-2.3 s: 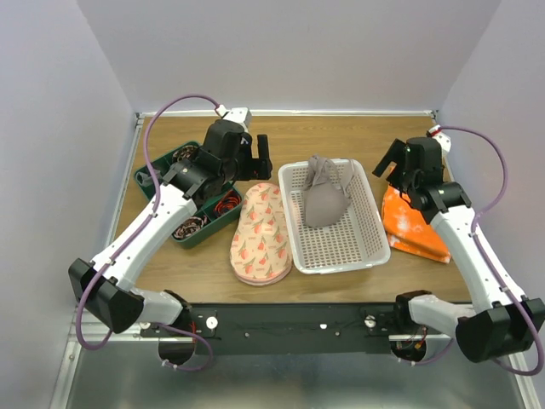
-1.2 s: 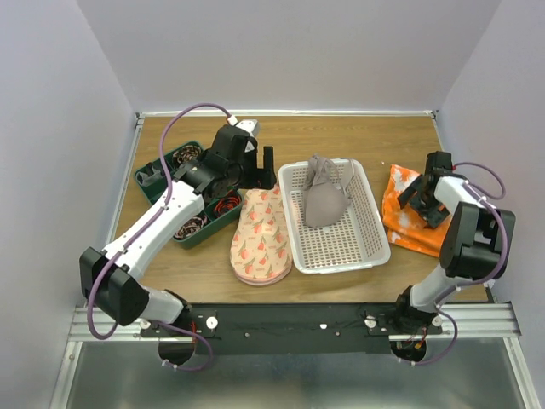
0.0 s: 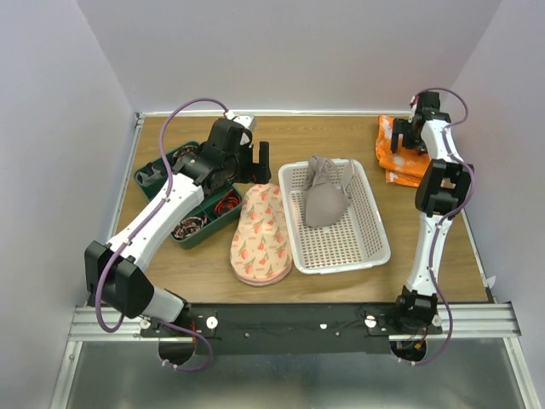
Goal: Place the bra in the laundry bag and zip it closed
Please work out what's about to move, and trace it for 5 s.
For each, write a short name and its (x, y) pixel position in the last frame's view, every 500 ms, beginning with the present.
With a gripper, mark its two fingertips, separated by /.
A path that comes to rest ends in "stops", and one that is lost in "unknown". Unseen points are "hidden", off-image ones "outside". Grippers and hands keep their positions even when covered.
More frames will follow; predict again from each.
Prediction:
white plastic basket: (334, 216) (334, 216) (334, 216) (335, 216) (339, 221) (341, 182) (337, 153) (337, 143) stops
grey bra: (326, 195) (326, 195) (326, 195) (329, 197) (345, 204) (339, 168) (336, 139) (335, 128) stops
left gripper: (264, 142)/(247, 143) (265, 141)/(248, 142) (269, 164)/(253, 164) (296, 177)/(283, 177) (304, 175)/(301, 175) (301, 149)/(298, 149) (300, 134)/(297, 136) (290, 106)/(283, 110) (233, 122)/(220, 131) (173, 180)/(159, 183) (156, 199)/(147, 201)
right gripper: (393, 151)/(410, 152) (384, 144)/(399, 145) (357, 170)/(373, 170) (357, 188)/(378, 192) (360, 185)/(382, 190) (368, 174)/(391, 181) (367, 176)/(390, 182) (363, 180)/(386, 186) (350, 183)/(375, 188) (335, 183)/(359, 186) (331, 182)/(356, 184)

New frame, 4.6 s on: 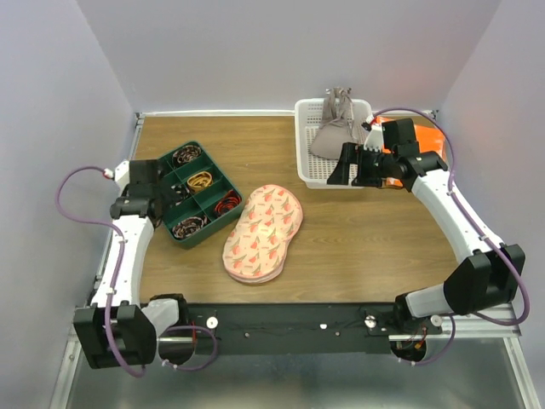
green compartment tray: (190, 193) (190, 193) (184, 185) (179, 166) (174, 157) (169, 152) (165, 148) stops
pink floral laundry bag: (262, 233) (262, 233) (262, 233) (262, 233) (262, 233) (262, 233) (262, 233) (262, 233) (261, 233) (280, 231) (285, 232)
left gripper: (158, 198)/(144, 198) (156, 200)/(148, 203) (150, 189)/(144, 192) (145, 165)/(140, 167) (173, 160)/(166, 161) (217, 164)/(205, 165) (257, 181)/(243, 181) (287, 235)/(276, 232) (292, 244)/(286, 243) (287, 213)/(283, 213) (249, 205)/(245, 206)
right gripper: (330, 182)/(355, 185) (331, 182)/(356, 184) (333, 183)/(357, 184) (333, 184)/(358, 185) (328, 196)/(352, 198) (321, 215)/(345, 218) (319, 220)/(342, 225) (335, 187)/(354, 196) (339, 178)/(358, 188) (334, 180)/(354, 189) (316, 196)/(339, 201)

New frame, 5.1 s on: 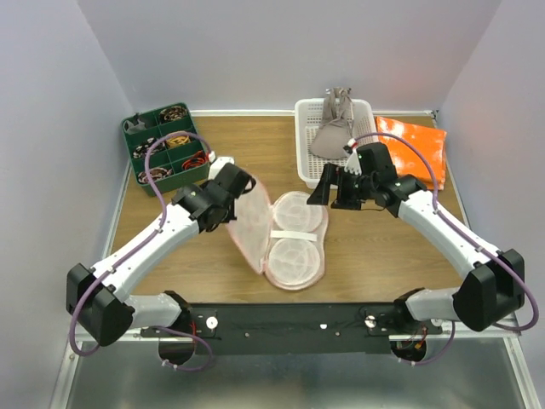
white plastic basket: (337, 143) (337, 143) (337, 143) (337, 143) (334, 143) (323, 144) (323, 145) (324, 146) (326, 147) (331, 154) (331, 154)
pink floral laundry bag: (278, 233) (257, 245) (257, 245) (259, 233) (259, 235) stops
grey bra: (336, 129) (336, 129) (336, 129) (336, 129) (333, 129) (323, 129) (318, 130) (313, 132) (309, 134) (312, 141) (312, 142)
left gripper: (232, 214)/(228, 215) (232, 228)/(217, 230) (255, 203)/(240, 204) (264, 190)/(252, 191) (261, 185)/(249, 186) (258, 178)/(245, 179) (256, 174)/(242, 175) (254, 170)/(240, 171) (252, 166)/(238, 167) (253, 166)/(238, 168) (258, 156)/(244, 157)
right gripper: (310, 203)/(334, 207) (307, 209)/(330, 210) (308, 164)/(330, 169) (317, 154)/(333, 156) (302, 143)/(316, 143) (287, 144)/(302, 144) (286, 151)/(298, 150) (287, 157)/(296, 155) (289, 164)/(293, 161) (293, 167)/(298, 165) (300, 175)/(314, 175)

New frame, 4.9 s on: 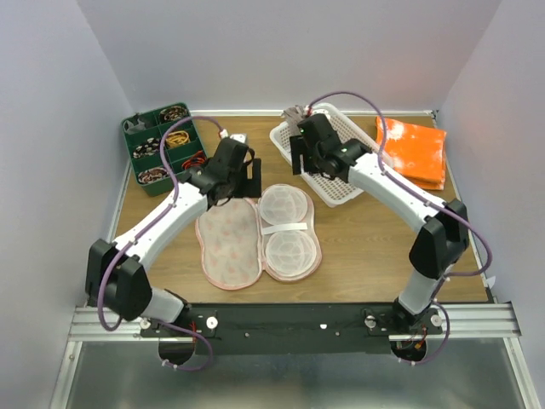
white plastic basket: (331, 154) (331, 154) (331, 154) (329, 154) (316, 149) (309, 133) (312, 128) (315, 124) stops
grey bra: (312, 142) (312, 142) (312, 142) (310, 142) (294, 142) (284, 133) (284, 130) (289, 124) stops
left gripper: (257, 158)/(243, 159) (265, 144)/(250, 145) (270, 134)/(255, 134) (269, 138)/(255, 139) (268, 141)/(254, 141) (266, 141)/(252, 141) (263, 140)/(249, 141) (255, 137)/(241, 138) (247, 131)/(233, 132) (244, 135)/(230, 137) (244, 138)/(230, 140)
right gripper: (295, 174)/(310, 174) (328, 179)/(340, 185) (351, 182)/(360, 191) (349, 183)/(355, 188) (351, 174)/(355, 177) (348, 146)/(352, 148) (352, 138)/(357, 140) (353, 130)/(358, 132) (325, 104)/(340, 105) (289, 130)/(304, 129) (283, 136)/(296, 136)

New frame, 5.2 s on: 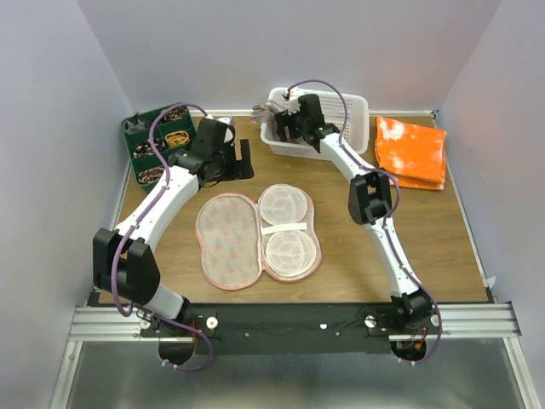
grey bra: (289, 124) (288, 124) (298, 117) (307, 109) (311, 146) (316, 189) (306, 221) (296, 241) stops
left gripper: (244, 140)/(230, 141) (243, 140)/(228, 141) (240, 141)/(225, 143) (236, 140)/(221, 143) (233, 139)/(218, 142) (233, 141)/(217, 144) (234, 144)/(218, 148) (234, 153)/(219, 156) (232, 163)/(218, 166) (232, 166)/(217, 169) (233, 168)/(218, 170)
right gripper: (280, 139)/(293, 138) (286, 124)/(293, 125) (301, 92)/(304, 93) (316, 74)/(318, 77) (323, 113)/(324, 117) (322, 159)/(324, 163) (293, 201)/(301, 202) (274, 218)/(289, 218) (275, 221)/(291, 220) (272, 234)/(286, 231) (271, 237)/(286, 234)

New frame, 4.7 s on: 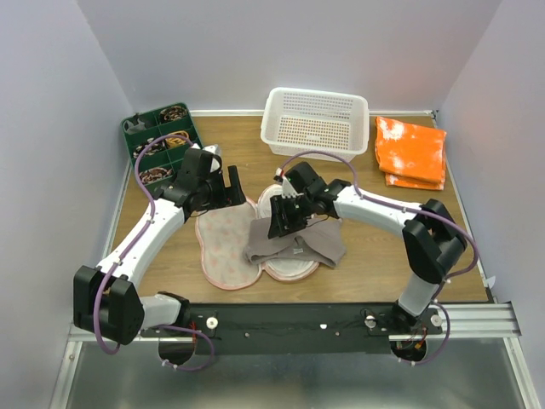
left gripper: (232, 166)/(217, 169) (233, 169)/(219, 171) (235, 171)/(222, 174) (237, 174)/(224, 176) (239, 176)/(226, 179) (241, 179)/(228, 182) (243, 182)/(230, 184) (244, 184)/(233, 187) (246, 187)/(235, 189) (247, 191)/(236, 193) (241, 211)/(229, 214)
right gripper: (270, 237)/(284, 233) (272, 236)/(287, 234) (275, 236)/(289, 234) (277, 235)/(292, 234) (279, 235)/(294, 234) (282, 234)/(297, 234) (284, 233)/(299, 234) (287, 233)/(302, 234) (289, 232)/(304, 234) (291, 232)/(306, 234) (285, 232)/(300, 234)

